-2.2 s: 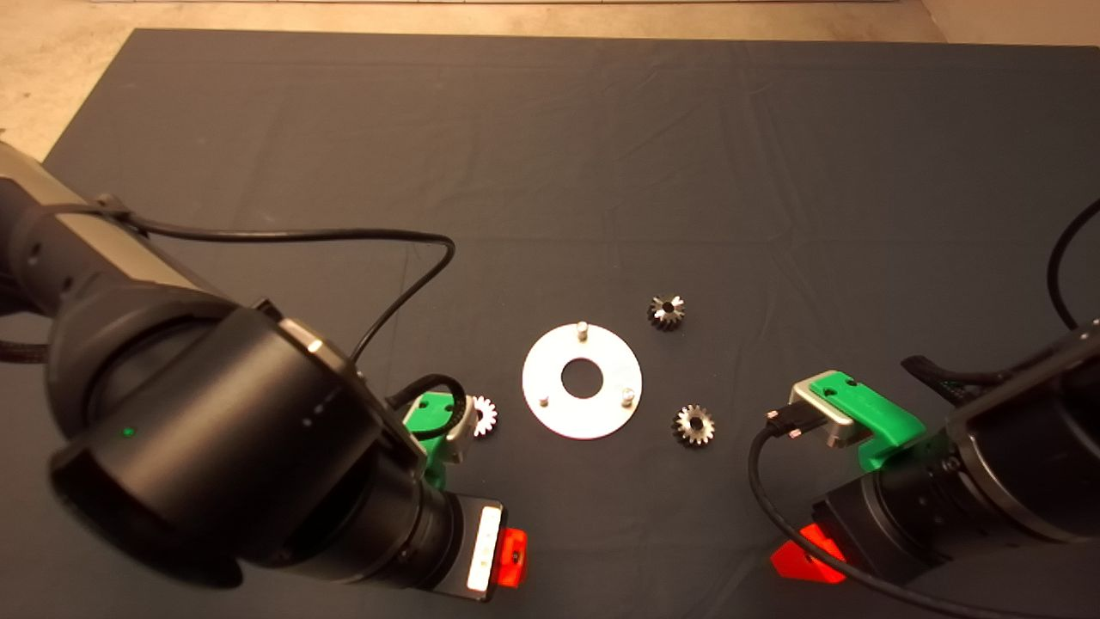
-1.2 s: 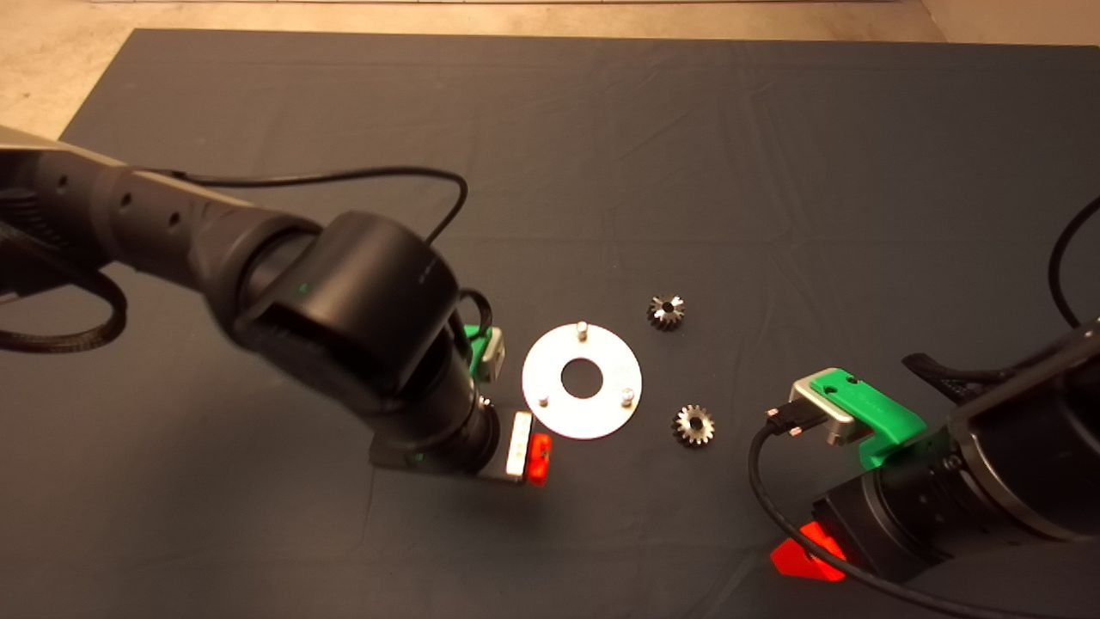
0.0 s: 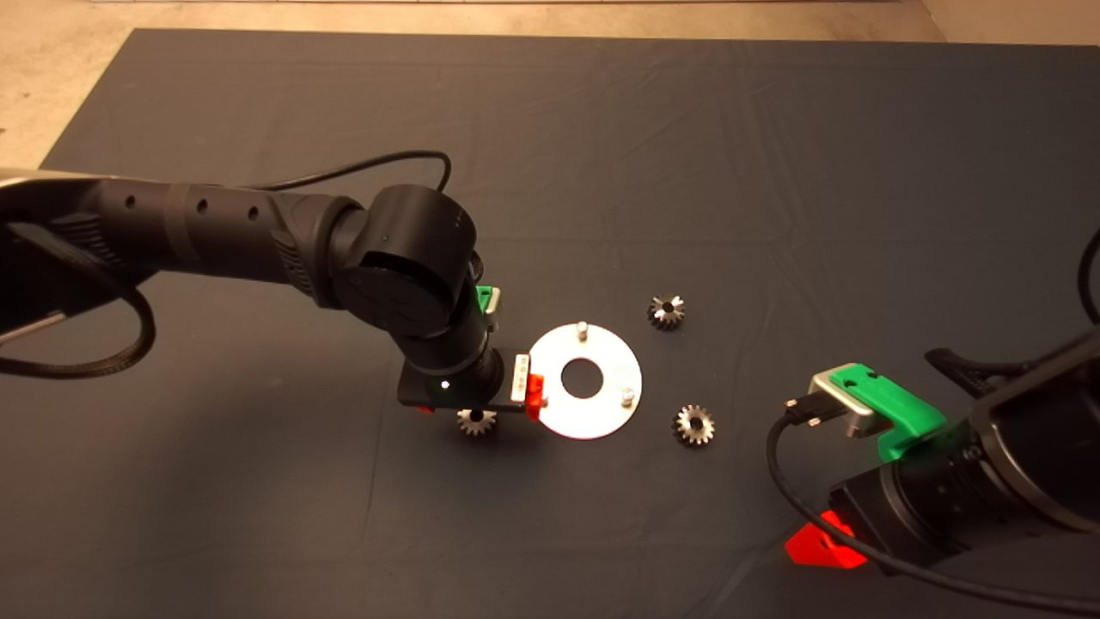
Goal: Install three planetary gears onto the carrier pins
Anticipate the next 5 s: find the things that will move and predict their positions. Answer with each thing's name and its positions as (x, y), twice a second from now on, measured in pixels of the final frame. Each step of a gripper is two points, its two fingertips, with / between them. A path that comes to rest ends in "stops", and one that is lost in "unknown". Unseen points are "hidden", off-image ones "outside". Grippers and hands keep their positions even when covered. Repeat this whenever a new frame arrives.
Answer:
robot's right gripper: (800, 552)/(893, 513) (822, 533)/(914, 498) (804, 480)/(893, 451) (801, 469)/(888, 441) (799, 463)/(886, 435) (798, 459)/(884, 430) (775, 434)/(858, 406) (768, 432)/(849, 403) (767, 432)/(848, 403) (766, 432)/(848, 403) (762, 418)/(842, 391)

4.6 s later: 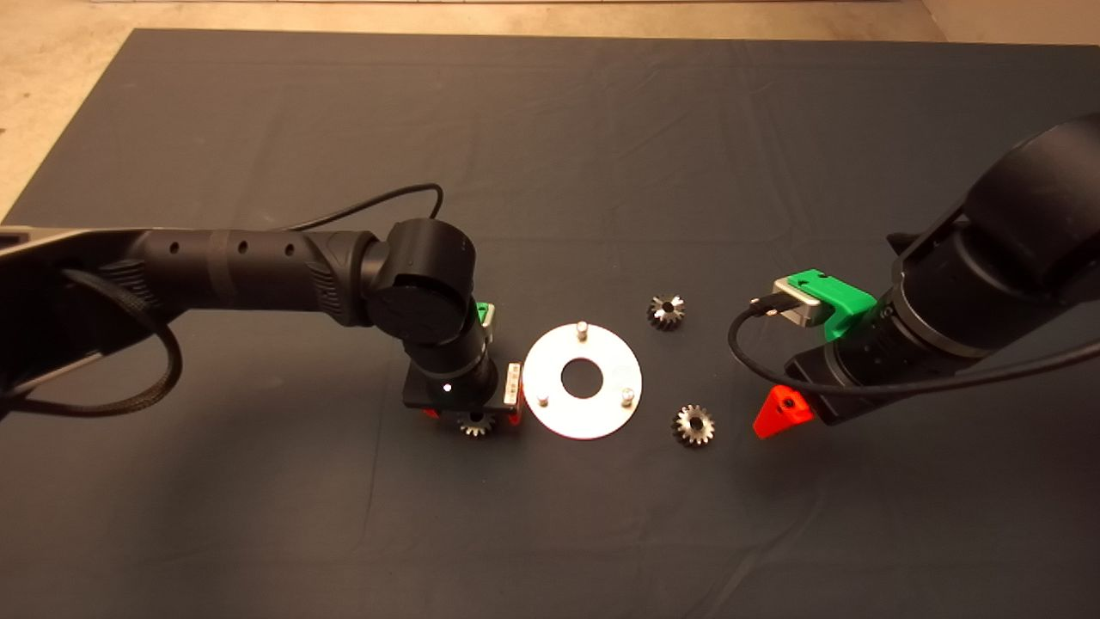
small silver gear: (476, 416) (476, 416) (476, 416) (476, 416) (482, 418) (485, 418) (485, 418) (486, 421) (485, 408) (484, 394) (482, 384)
robot's left gripper: (447, 418)/(511, 419) (453, 422)/(509, 423) (459, 422)/(506, 423) (466, 423)/(505, 424) (473, 424)/(504, 425) (477, 424)/(505, 425) (478, 425)/(503, 426) (478, 427)/(504, 428) (478, 415)/(504, 416) (478, 399)/(504, 400) (477, 384)/(503, 385)
robot's right gripper: (766, 429)/(847, 401) (761, 417)/(842, 390) (758, 422)/(837, 395) (751, 421)/(828, 393) (746, 417)/(823, 389) (745, 421)/(821, 393) (743, 419)/(819, 391) (730, 397)/(803, 369) (712, 378)/(783, 351) (703, 378)/(773, 352) (700, 375)/(769, 350)

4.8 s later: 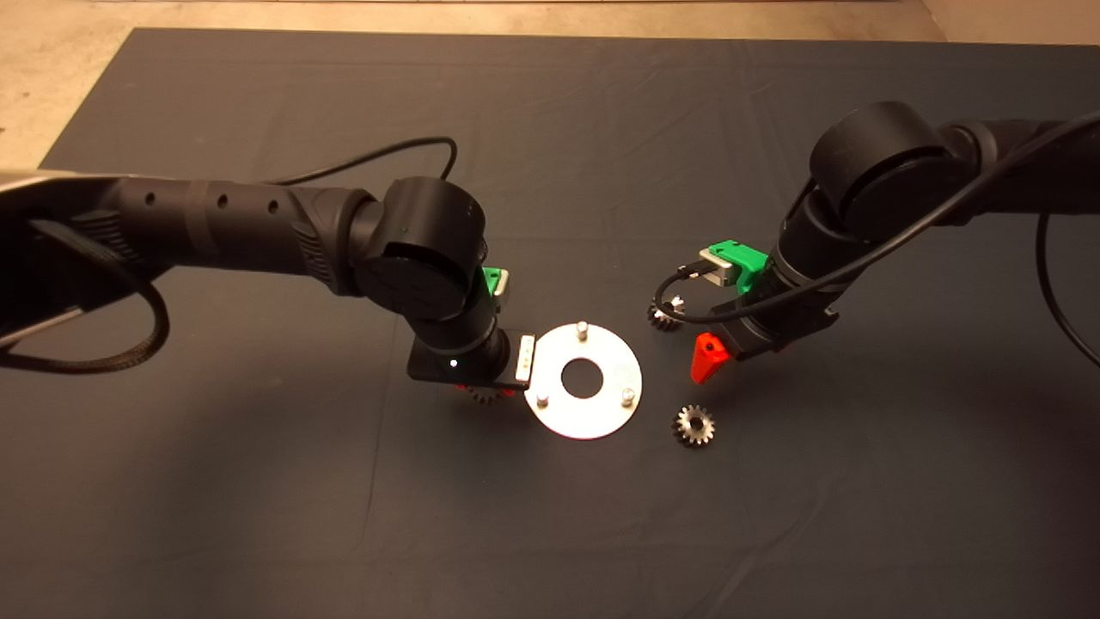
small silver gear: (483, 387) (481, 379) (497, 385) (514, 392) (531, 399) (534, 400) (537, 401) (540, 403) stops
robot's left gripper: (478, 392)/(504, 393) (476, 382)/(503, 383) (491, 394)/(519, 396) (504, 400)/(532, 402) (520, 400)/(548, 403) (520, 397)/(548, 400) (523, 404)/(550, 407) (533, 405)/(560, 408) stops
robot's right gripper: (701, 377)/(771, 352) (698, 374)/(767, 349) (694, 367)/(763, 343) (682, 362)/(750, 337) stops

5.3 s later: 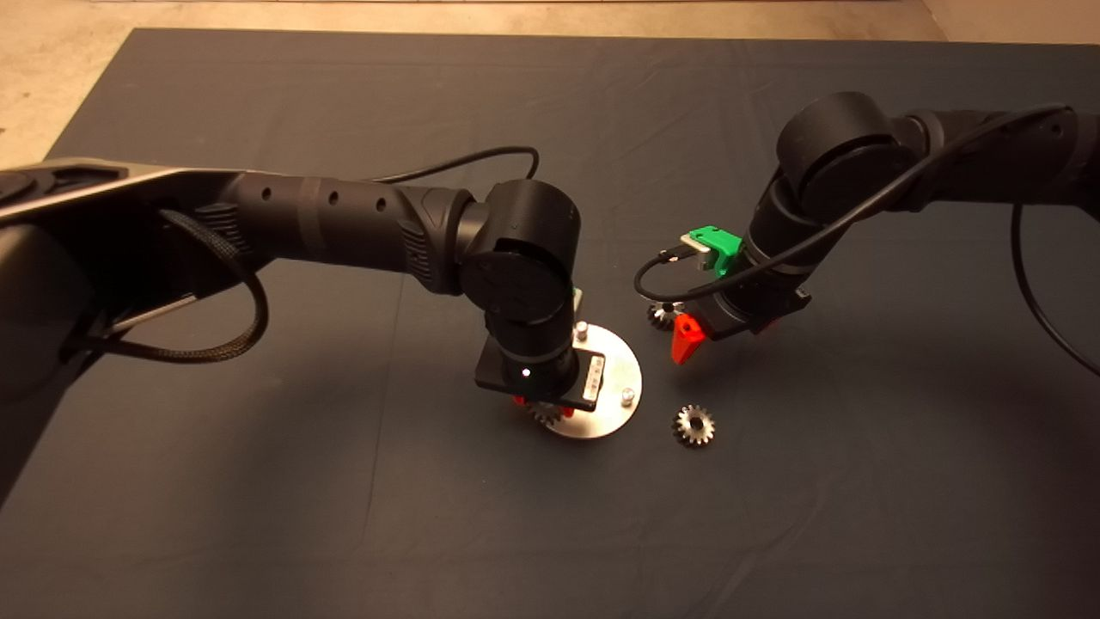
small silver gear: (545, 407) (545, 404) (545, 401) (545, 400) (545, 398) (544, 396) (538, 390) (533, 385) (545, 393) (560, 402) (553, 400)
robot's left gripper: (536, 407)/(563, 412) (537, 401)/(563, 406) (537, 398)/(563, 403) (538, 397)/(563, 402) (538, 396)/(563, 401) (538, 392)/(562, 397) (527, 385)/(551, 389) (519, 381)/(543, 385) (536, 391)/(561, 396) (553, 400)/(579, 406) (544, 396)/(568, 401)

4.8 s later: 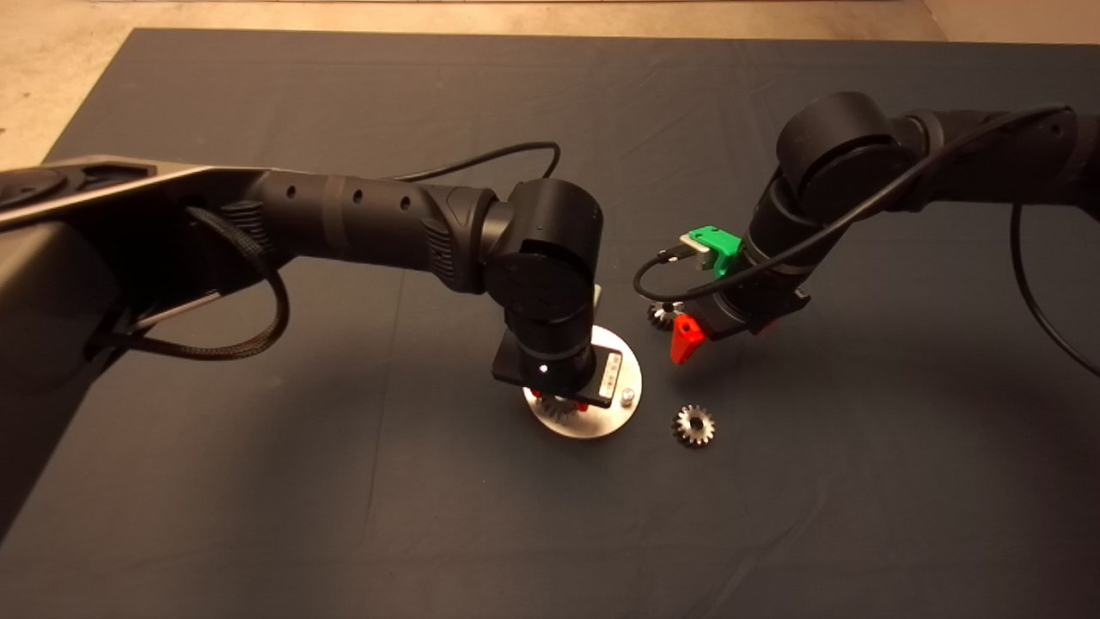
small silver gear: (559, 402) (544, 396) (539, 392) (537, 391) (536, 390) (536, 390) (535, 390) (533, 390) (538, 395) stops
robot's left gripper: (552, 400)/(577, 405) (535, 391)/(559, 396) (529, 389)/(553, 394) (528, 389)/(554, 394) (522, 387)/(556, 394) (514, 386)/(556, 394) (505, 385)/(553, 394) (502, 384)/(553, 394) (519, 403)/(577, 412) (516, 380)/(583, 390) (471, 377)/(548, 388)

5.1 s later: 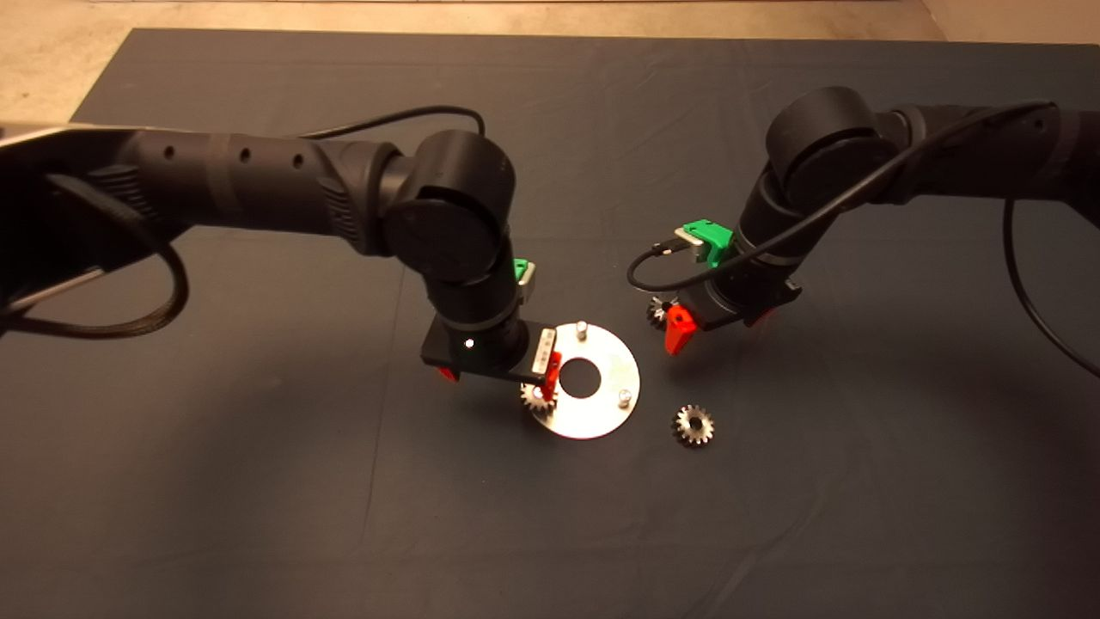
robot's left gripper: (464, 383)/(541, 393) (405, 400)/(486, 404) (379, 412)/(461, 415) (375, 415)/(458, 419) (375, 422)/(459, 428) (373, 429)/(456, 436) (358, 439)/(443, 447) (310, 468)/(400, 474) (245, 513)/(342, 515) (230, 532)/(330, 535) (227, 538)/(327, 541)
robot's right gripper: (675, 350)/(743, 327) (649, 316)/(713, 294) (640, 308)/(703, 286) (638, 324)/(700, 302) (637, 327)/(700, 304) (638, 326)/(700, 304) (640, 323)/(697, 302) (644, 321)/(694, 303) (648, 318)/(691, 302) stops

